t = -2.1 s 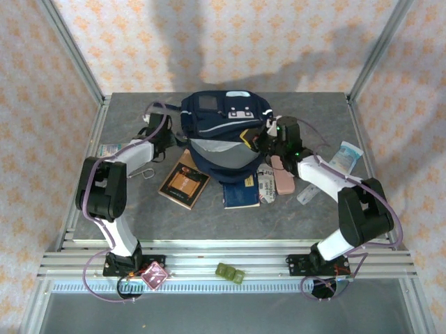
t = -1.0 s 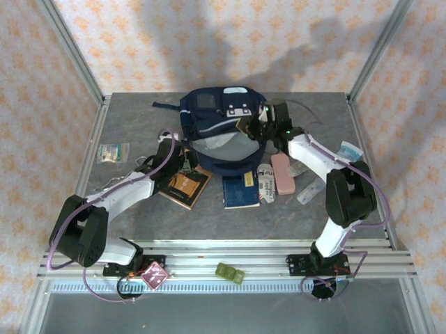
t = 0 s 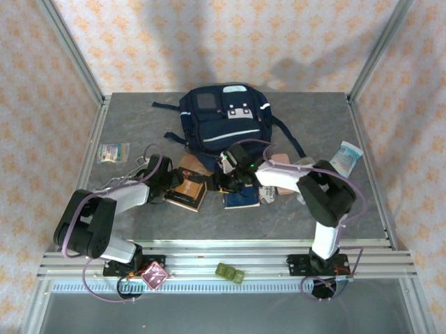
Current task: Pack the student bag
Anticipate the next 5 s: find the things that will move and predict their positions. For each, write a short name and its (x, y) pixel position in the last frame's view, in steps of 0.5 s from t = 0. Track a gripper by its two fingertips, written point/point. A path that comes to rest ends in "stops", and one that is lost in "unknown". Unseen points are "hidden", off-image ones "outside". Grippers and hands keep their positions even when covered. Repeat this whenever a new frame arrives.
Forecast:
brown and black book: (190, 182) (192, 186) (192, 187) (192, 188) (188, 191) (187, 191) (194, 188) (203, 184) (206, 185) (209, 188) (207, 184)
left gripper: (180, 173)/(180, 182) (179, 188)/(178, 196) (179, 191)/(177, 200) (178, 194)/(176, 204) (176, 199)/(173, 207) (176, 198)/(173, 206) (185, 194)/(182, 203) (195, 189)/(193, 199) (197, 185)/(197, 194) (195, 169)/(196, 175) (192, 150)/(194, 157)
right gripper: (207, 180)/(210, 191) (200, 179)/(202, 187) (200, 179)/(202, 188) (200, 180)/(203, 189) (199, 181)/(202, 190) (197, 181)/(200, 191) (203, 182)/(205, 192) (210, 182)/(211, 193) (213, 188)/(213, 195) (217, 198)/(220, 202) (218, 195)/(221, 199)

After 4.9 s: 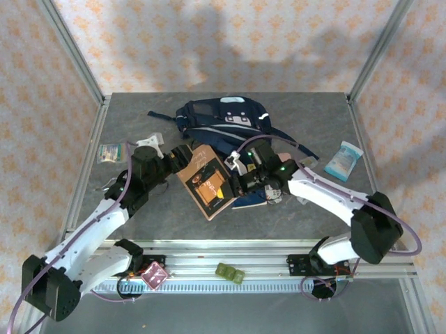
navy backpack: (225, 129) (224, 136) (223, 140) stops
brown and black book: (207, 182) (208, 195) (216, 166) (227, 139) (220, 141) (214, 141) (213, 134) (242, 128) (282, 126) (289, 134) (287, 136)
left gripper: (190, 150)/(193, 157) (198, 150)/(198, 161) (193, 139)/(195, 151) (196, 136)/(198, 147) (208, 141)/(209, 149) (210, 140)/(210, 148) (211, 134)/(211, 141) (222, 129)/(223, 139) (235, 136)/(234, 149) (241, 157)/(237, 168) (240, 164)/(236, 171)
right gripper: (217, 193)/(220, 197) (220, 206)/(223, 209) (226, 183)/(228, 187) (231, 159)/(233, 163) (224, 159)/(226, 163) (224, 155)/(226, 159) (227, 152)/(228, 156) (246, 146)/(247, 151) (279, 145)/(280, 150) (284, 151)/(285, 156) (282, 153)/(283, 158)

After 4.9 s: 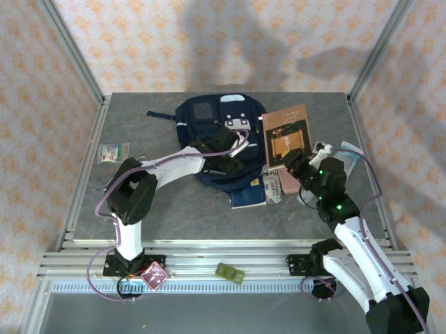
navy backpack: (223, 141) (222, 138) (219, 134) (218, 133) (217, 132) (215, 130) stops
brown and black book: (287, 136) (285, 136) (278, 142) (258, 154) (245, 146) hidden hidden hidden hidden hidden hidden
left gripper: (241, 164)/(236, 172) (236, 165)/(233, 169) (234, 150)/(232, 153) (231, 126)/(229, 129) (231, 122)/(229, 125) (231, 122)/(229, 125) (230, 124)/(228, 127) (234, 127)/(232, 130) (231, 143)/(224, 149) (231, 173)/(230, 182) (236, 181)/(234, 191)
right gripper: (282, 153)/(284, 158) (281, 153)/(282, 158) (275, 157)/(276, 162) (259, 166)/(260, 170) (241, 150)/(242, 154) (227, 132)/(228, 136) (231, 135)/(234, 143) (243, 155)/(245, 162) (249, 174)/(250, 181) stops

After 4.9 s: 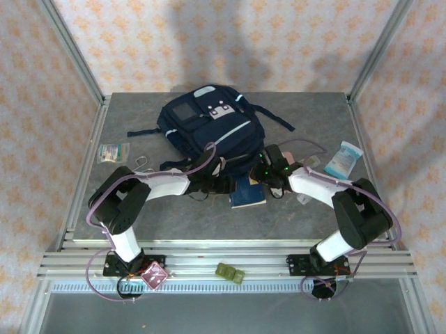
blue book with yellow label: (246, 188) (246, 188) (246, 188) (241, 187) (242, 188) (240, 190) (241, 188) (232, 173) (219, 155) (210, 113) (234, 112)
left gripper: (236, 182)/(233, 191) (238, 180)/(235, 191) (238, 180)/(235, 191) (236, 180)/(234, 191) (234, 184)/(232, 192) (230, 188)/(229, 197) (232, 185)/(231, 191) (225, 176)/(224, 181) (215, 166)/(214, 171) (211, 129)/(212, 134) (233, 128)/(233, 133)
right gripper: (251, 173)/(252, 180) (254, 175)/(255, 182) (251, 177)/(252, 186) (252, 180)/(253, 189) (252, 181)/(253, 190) (251, 181)/(252, 191) (249, 181)/(251, 191) (248, 174)/(249, 184) (247, 163)/(248, 174) (247, 152)/(252, 164) (247, 136)/(250, 144)

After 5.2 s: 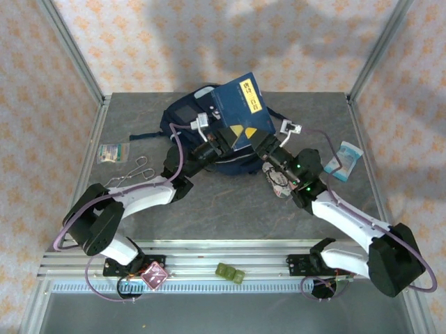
blue book with yellow label: (243, 111) (270, 115) (298, 130) (296, 132) (292, 135) (286, 143) hidden hidden hidden hidden hidden
left gripper: (242, 127)/(242, 133) (254, 122)/(252, 136) (261, 141)/(254, 151) (252, 148)/(247, 156) (248, 151)/(245, 154) (243, 134)/(240, 137) (241, 131)/(238, 134) (238, 128)/(235, 131) (241, 127)/(239, 130) (252, 128)/(249, 131) (247, 130)/(238, 137)
right gripper: (247, 129)/(249, 136) (271, 130)/(272, 136) (293, 145)/(294, 150) (291, 146)/(292, 152) (288, 148)/(289, 154) (279, 152)/(280, 157) (263, 144)/(264, 150) (247, 135)/(249, 143) (238, 138)/(240, 146) (242, 158)/(242, 166) (217, 164)/(218, 173)

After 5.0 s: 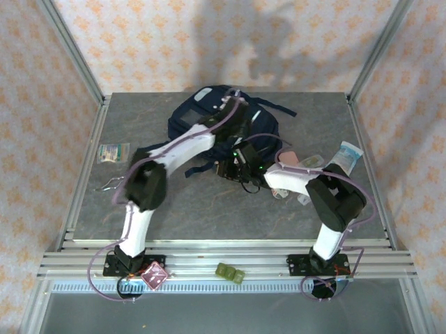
left gripper: (247, 130)/(238, 137) (215, 146)/(210, 157) (206, 146)/(202, 155) (205, 141)/(202, 147) (207, 141)/(206, 145) (210, 143)/(208, 147) stops
right gripper: (217, 164)/(218, 173) (217, 163)/(218, 172) (219, 162)/(219, 173) (217, 157)/(216, 168) (216, 152)/(216, 161) (224, 151)/(224, 157) (227, 151)/(227, 156) (219, 151)/(220, 157) (217, 150)/(219, 157) (219, 152)/(220, 160) (218, 154)/(219, 166)

